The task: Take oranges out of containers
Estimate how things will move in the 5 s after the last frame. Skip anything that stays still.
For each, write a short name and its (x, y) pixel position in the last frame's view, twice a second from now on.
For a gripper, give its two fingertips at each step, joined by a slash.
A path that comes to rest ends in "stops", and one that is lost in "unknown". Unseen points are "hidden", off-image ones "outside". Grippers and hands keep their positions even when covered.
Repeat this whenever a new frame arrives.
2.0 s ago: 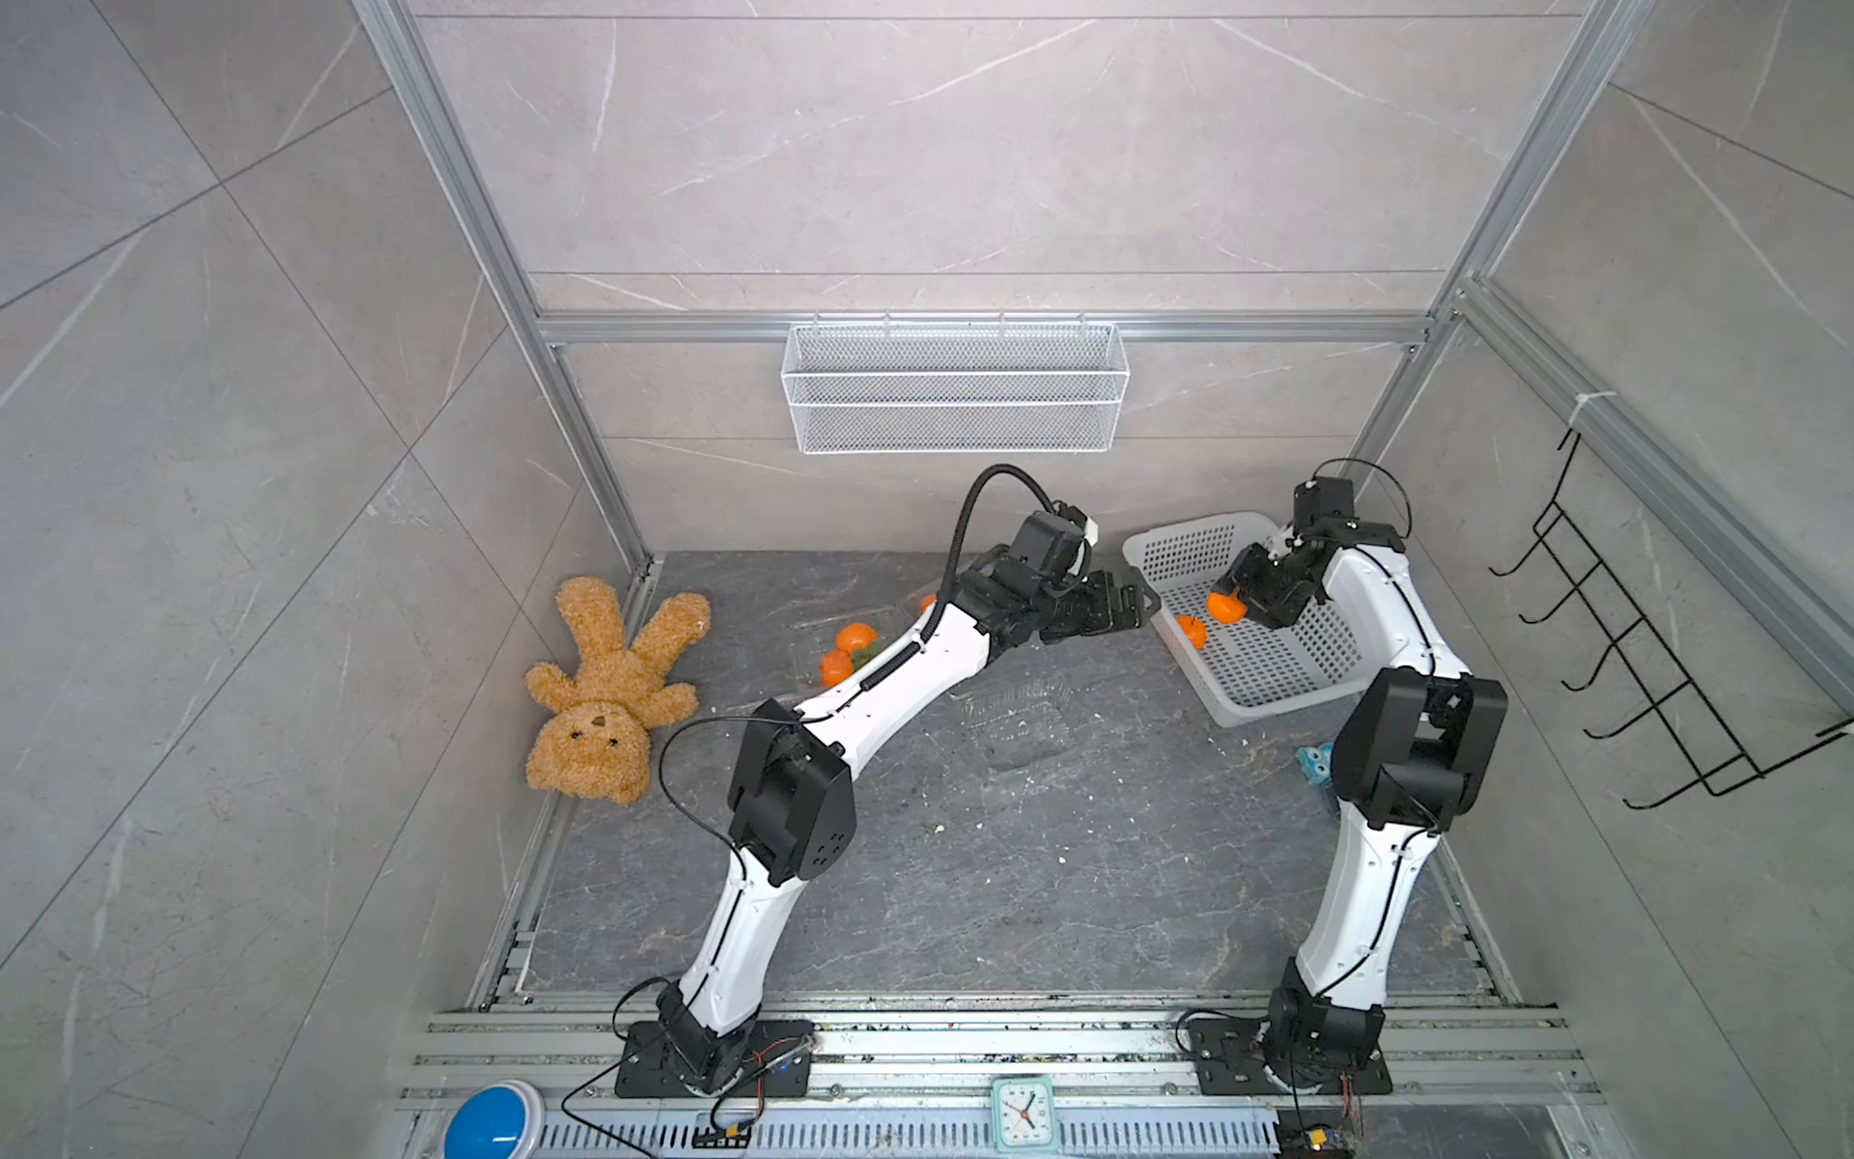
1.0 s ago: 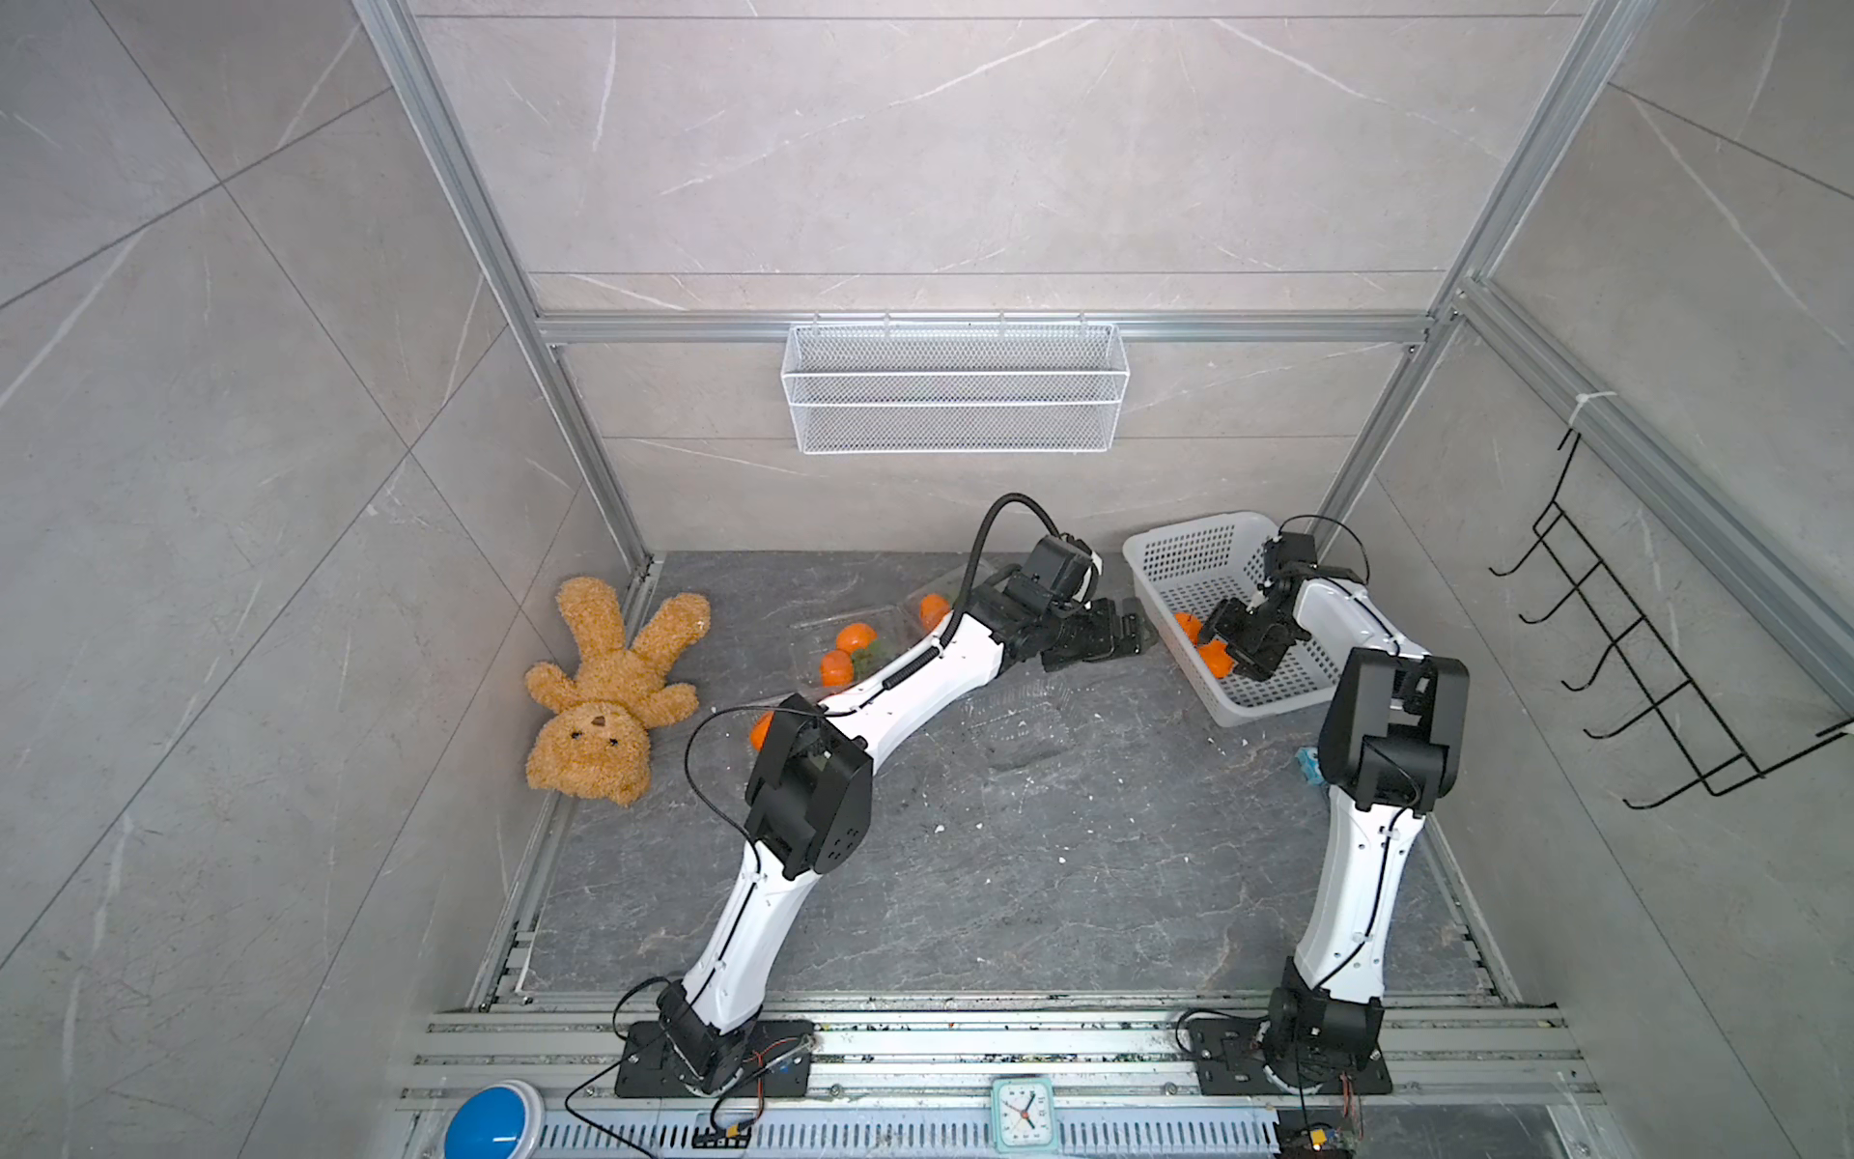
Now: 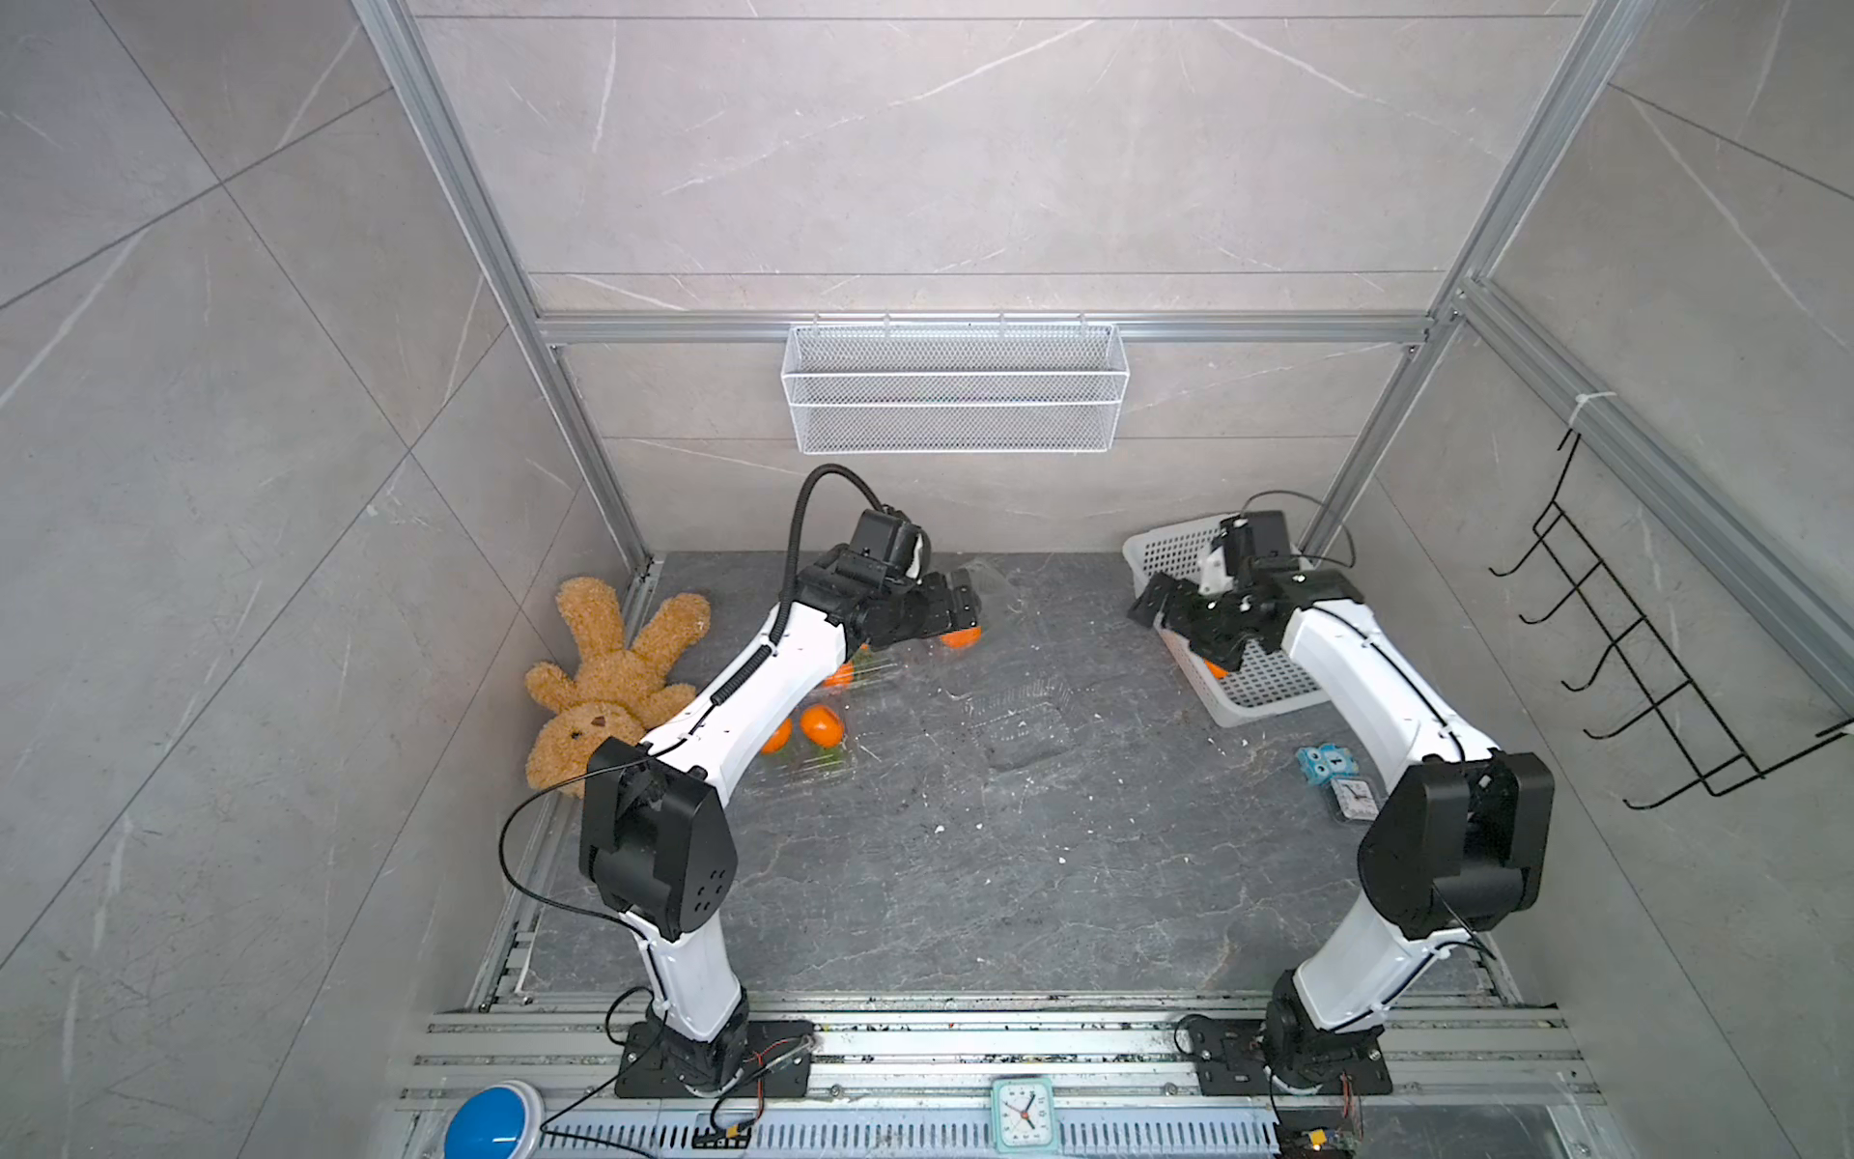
empty clear plastic clamshell: (1023, 721) (1023, 720) (1025, 709) (1036, 674) (1045, 656) (1046, 639) (1045, 633) (1042, 618) (1037, 585) stops
robot's left gripper: (913, 623)/(979, 605) (897, 629)/(957, 610) (934, 639)/(991, 620) (983, 619)/(1038, 599) (1013, 626)/(1067, 604) (977, 614)/(1029, 588) (961, 605)/(1012, 577) (953, 602)/(1004, 574) (941, 599)/(994, 569) (936, 615)/(989, 585) (914, 611)/(973, 584)
robot's right gripper: (1133, 612)/(1193, 644) (1059, 751)/(1125, 771) (1061, 752)/(1111, 770) (1070, 738)/(1114, 758) (1098, 699)/(1136, 722) (1087, 678)/(1120, 703) (1077, 674)/(1101, 705) (1050, 649)/(1065, 683) (1047, 609)/(1063, 642) (1048, 630)/(1073, 675) (1044, 599)/(1078, 652)

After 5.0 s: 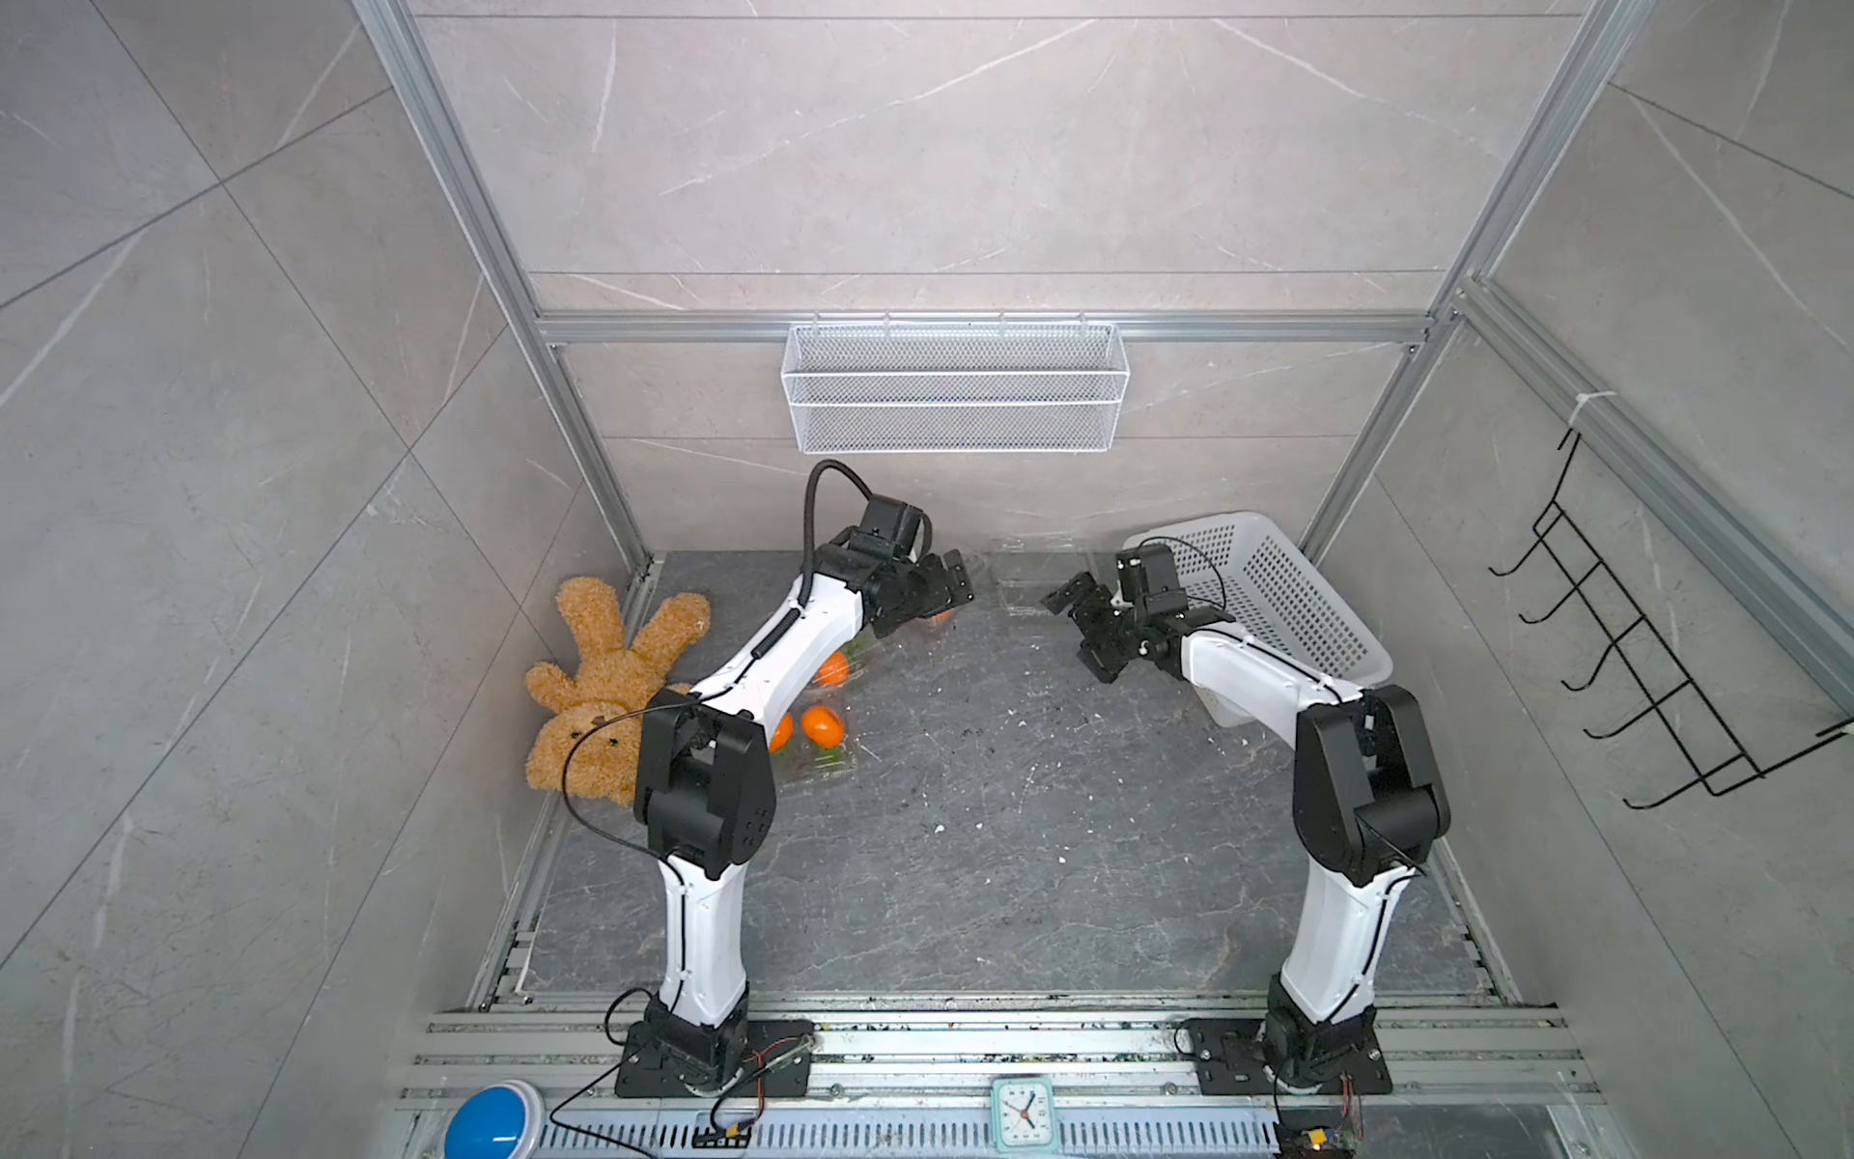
clear plastic clamshell with two oranges: (800, 742) (800, 742) (802, 739) (817, 739) (913, 741) (938, 744) (929, 740) (967, 716) (988, 708) (1007, 712) (1011, 713)
orange: (771, 733) (771, 733) (776, 733) (791, 733) (890, 731) (915, 728) (905, 722) (944, 701) (967, 689) (987, 689) (991, 690)
orange: (823, 727) (823, 727) (823, 721) (837, 721) (936, 731) (963, 736) (955, 731) (991, 705) (1013, 701) (1031, 708) (1034, 712)
robot's left gripper: (908, 613)/(968, 586) (692, 717)/(756, 671) (724, 774)/(780, 725) (749, 757)/(801, 708) (847, 735)/(906, 702) (905, 715)/(968, 689) (817, 729)/(880, 696) (901, 702)/(960, 675) (926, 677)/(983, 651) (952, 670)/(1009, 646) (947, 686)/(1005, 662)
robot's right gripper: (1043, 600)/(1078, 652) (916, 677)/(970, 693) (810, 740)/(869, 733) (830, 766)/(882, 757) (920, 785)/(972, 779) (1006, 745)/(1060, 752) (976, 745)/(1022, 756) (997, 732)/(1035, 747) (1032, 684)/(1059, 703) (1045, 709)/(1068, 730) (1054, 694)/(1069, 718)

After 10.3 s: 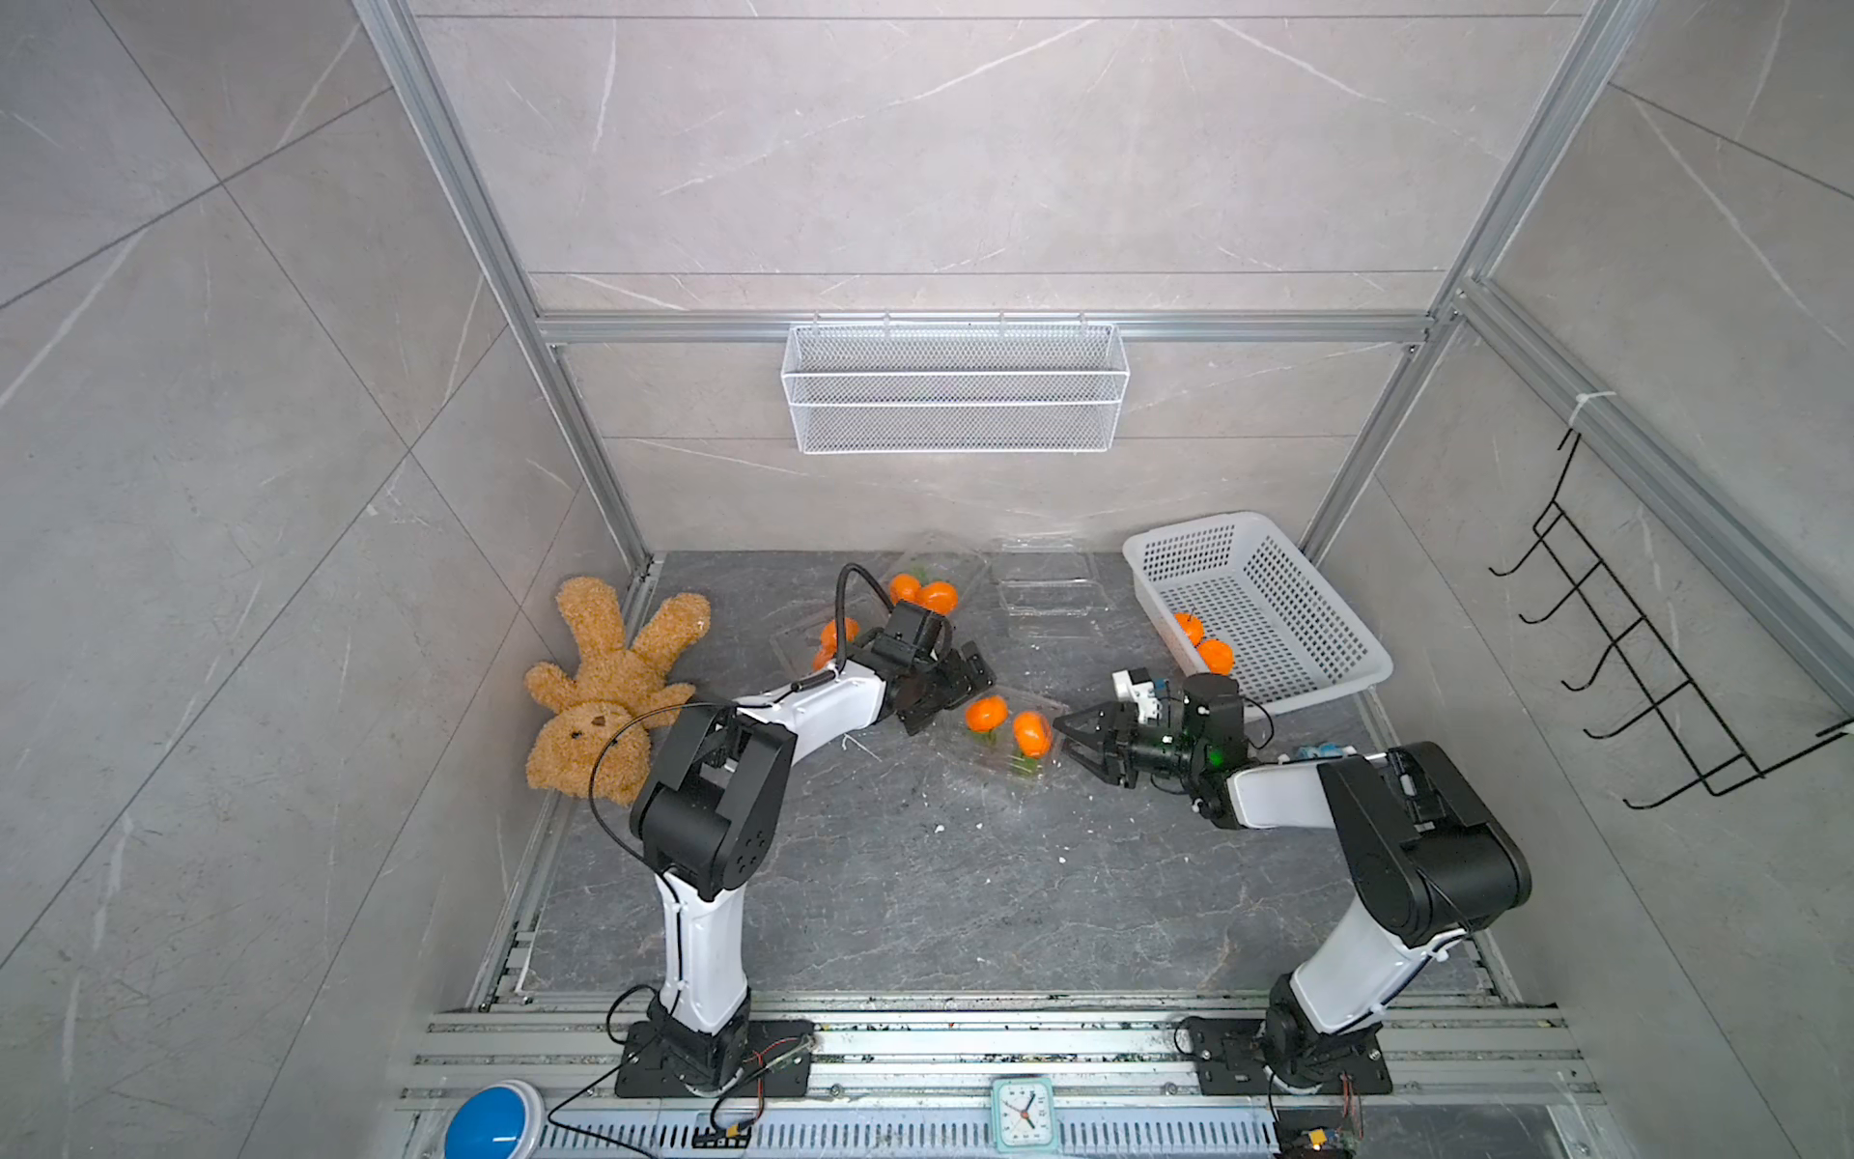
robot's left gripper: (942, 710)/(995, 677) (943, 710)/(995, 677) (944, 710)/(996, 677) (944, 711)/(996, 677) (945, 709)/(996, 676) (943, 715)/(994, 681) (944, 714)/(995, 680) (944, 713)/(995, 678) (944, 711)/(993, 673) (938, 714)/(987, 675) (912, 701)/(961, 659)
robot's right gripper: (1054, 723)/(1060, 744) (1061, 728)/(1069, 754) (1063, 723)/(1068, 748) (1062, 735)/(1069, 760) (1051, 739)/(1058, 763) (1052, 736)/(1059, 760) (1049, 734)/(1054, 757) (1044, 724)/(1047, 746) (1028, 725)/(1031, 747) (1025, 724)/(1027, 736) (1023, 711)/(1023, 722)

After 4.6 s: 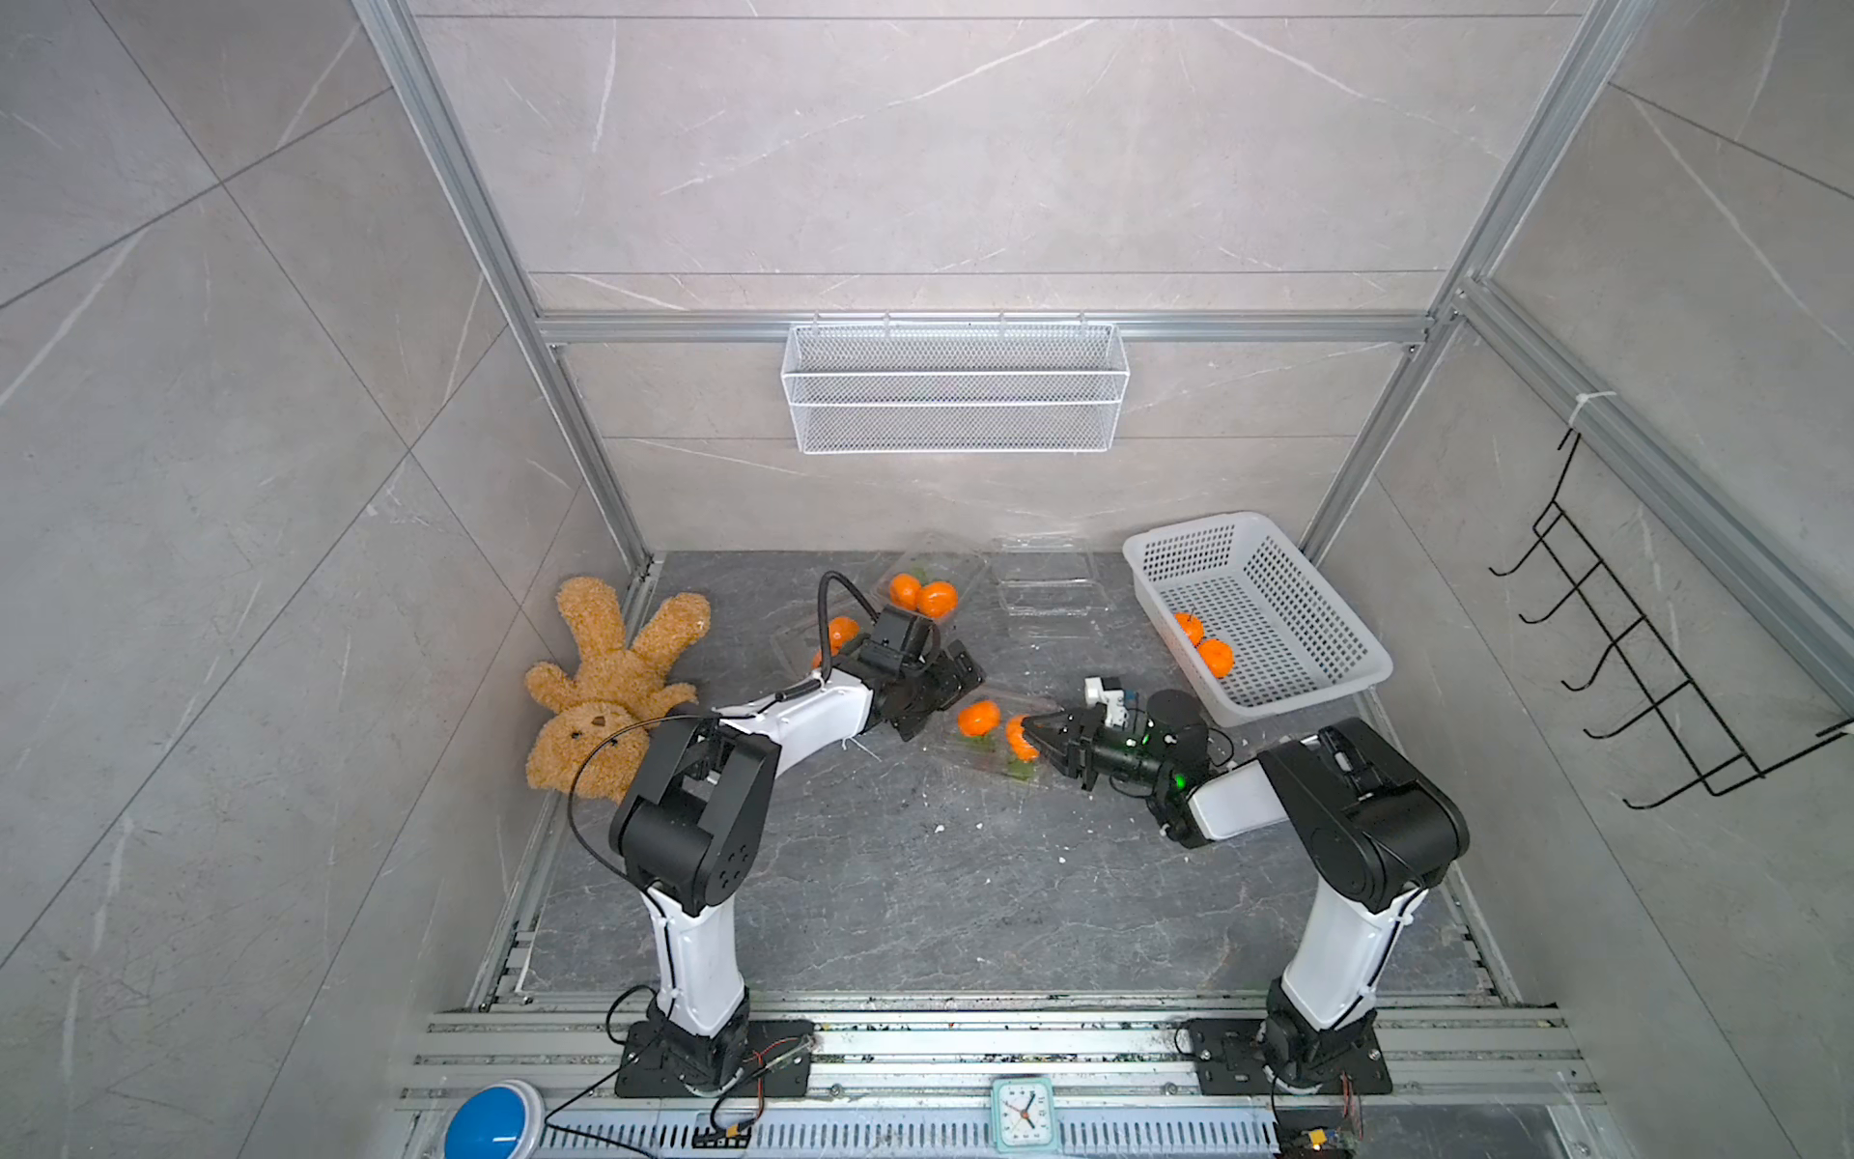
orange: (1023, 739) (1023, 727) (1018, 733) (1022, 741) (1025, 745) (1023, 740) (1018, 716) (1028, 719) (1030, 717) (1025, 702) (1022, 689)
robot's left gripper: (933, 712)/(982, 673) (910, 704)/(958, 662) (902, 741)/(947, 694) (919, 686)/(964, 640) (933, 683)/(985, 644) (925, 703)/(979, 670) (938, 746)/(992, 712) (935, 776)/(992, 743) (909, 734)/(967, 704) (941, 715)/(996, 690) (948, 741)/(1006, 718)
robot's right gripper: (1023, 722)/(1024, 733) (1023, 713)/(1023, 725) (1022, 720)/(1023, 732) (1024, 728)/(1037, 747) (1045, 738)/(1084, 758) (1033, 747)/(1068, 766) (1009, 691)/(1041, 708) (1045, 684)/(1099, 707) (1043, 776)/(1092, 805) (1012, 720)/(1059, 740) (1026, 734)/(1067, 766)

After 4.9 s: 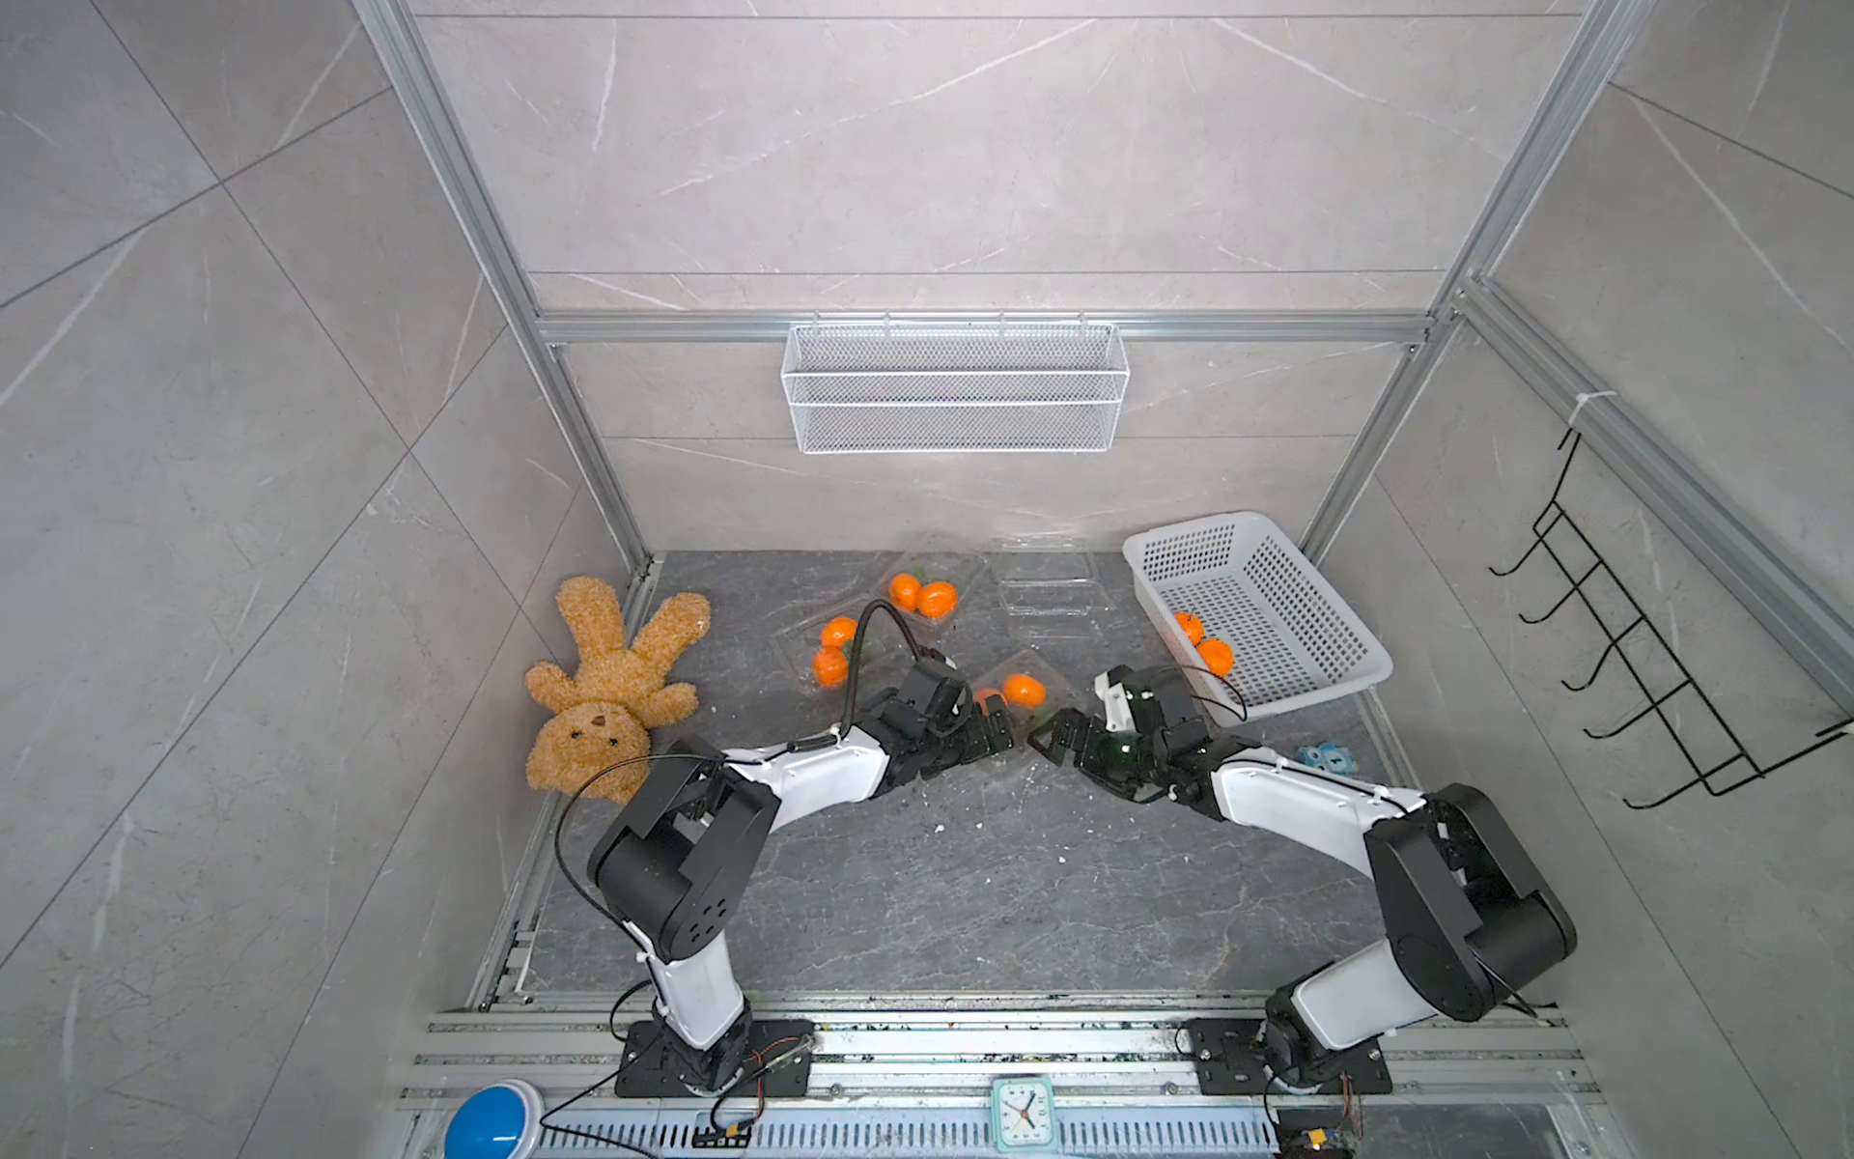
robot's left gripper: (957, 745)/(1014, 723) (915, 686)/(974, 662) (939, 689)/(995, 667) (952, 687)/(1006, 663) (958, 699)/(1011, 674) (944, 737)/(994, 706) (930, 768)/(968, 730) (946, 772)/(976, 734) stops
robot's right gripper: (1030, 739)/(1079, 766) (1015, 714)/(1039, 751) (1013, 705)/(1029, 742) (1012, 705)/(1026, 740) (1015, 702)/(1024, 728) (1024, 718)/(1029, 734) (1024, 719)/(1028, 731) stops

